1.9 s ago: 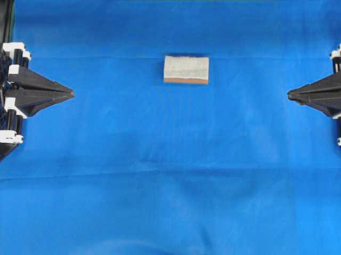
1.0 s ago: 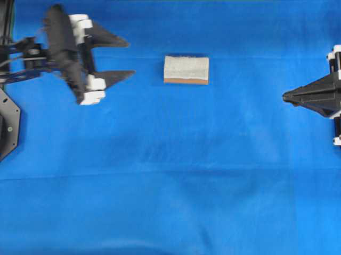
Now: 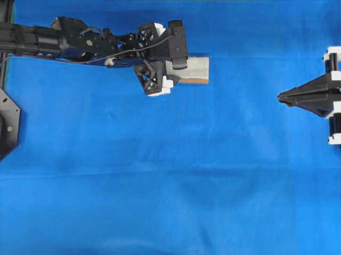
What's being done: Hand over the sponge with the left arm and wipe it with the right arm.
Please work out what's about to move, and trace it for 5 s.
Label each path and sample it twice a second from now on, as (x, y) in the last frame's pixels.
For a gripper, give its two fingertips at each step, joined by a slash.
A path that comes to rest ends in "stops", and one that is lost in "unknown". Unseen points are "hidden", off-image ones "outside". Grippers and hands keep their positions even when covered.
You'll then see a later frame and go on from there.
grey and orange sponge: (186, 70) (186, 71) (188, 76) (192, 87) (194, 97) (192, 98) (189, 100) (188, 103) (191, 109) (193, 115) (195, 105)
robot's left gripper: (179, 51)/(182, 84) (178, 57)/(182, 81) (180, 61)/(182, 75) (186, 85)/(187, 99) (184, 87)/(185, 101) (183, 90)/(184, 104) (180, 91)/(181, 105) (180, 94)/(180, 106) (167, 70)/(169, 110) (132, 68)/(133, 111) (121, 68)/(121, 112)
robot's right gripper: (283, 104)/(283, 93) (282, 103)/(282, 91) (282, 103)/(281, 92) (264, 105)/(264, 94) (222, 117)/(222, 89) (192, 117)/(195, 81) (192, 118)/(195, 84) (194, 108)/(195, 94) (197, 108)/(198, 93) (199, 122)/(199, 108) (200, 118)/(201, 105)

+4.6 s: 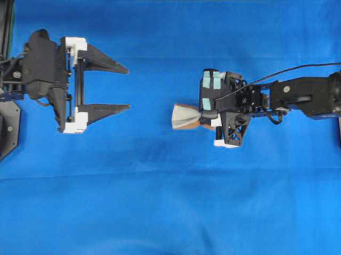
grey and orange sponge: (194, 116) (195, 102) (196, 89) (193, 129) (194, 122) (201, 83) (192, 128) (196, 156) (196, 104) stops
robot's left gripper: (127, 67)/(129, 111) (120, 68)/(121, 112) (120, 69)/(121, 113) (120, 69)/(121, 113) (120, 69)/(121, 113) (120, 69)/(121, 113) (120, 69)/(121, 113) (120, 69)/(121, 113) (120, 72)/(120, 116) stops
robot's right gripper: (199, 125)/(200, 111) (202, 106)/(204, 93) (207, 75)/(210, 62) (199, 143)/(200, 129) (200, 138)/(201, 124) (209, 81)/(212, 69) (201, 140)/(201, 126) (203, 161)/(203, 147) (202, 108)/(204, 96) (201, 113)/(203, 100) (198, 125)/(202, 94)

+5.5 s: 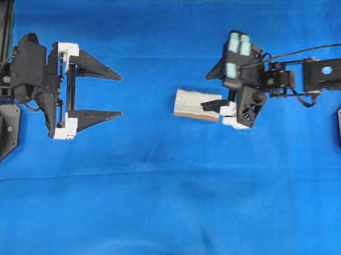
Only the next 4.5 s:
robot's left gripper: (120, 73)/(120, 117) (120, 73)/(120, 117) (106, 73)/(105, 118) (62, 72)/(59, 118) (46, 82)/(42, 125) (48, 86)/(44, 126) stops
robot's right gripper: (203, 111)/(208, 75) (205, 110)/(209, 71) (221, 107)/(225, 67) (277, 103)/(280, 59) (305, 108)/(308, 68) (302, 108)/(305, 70) stops

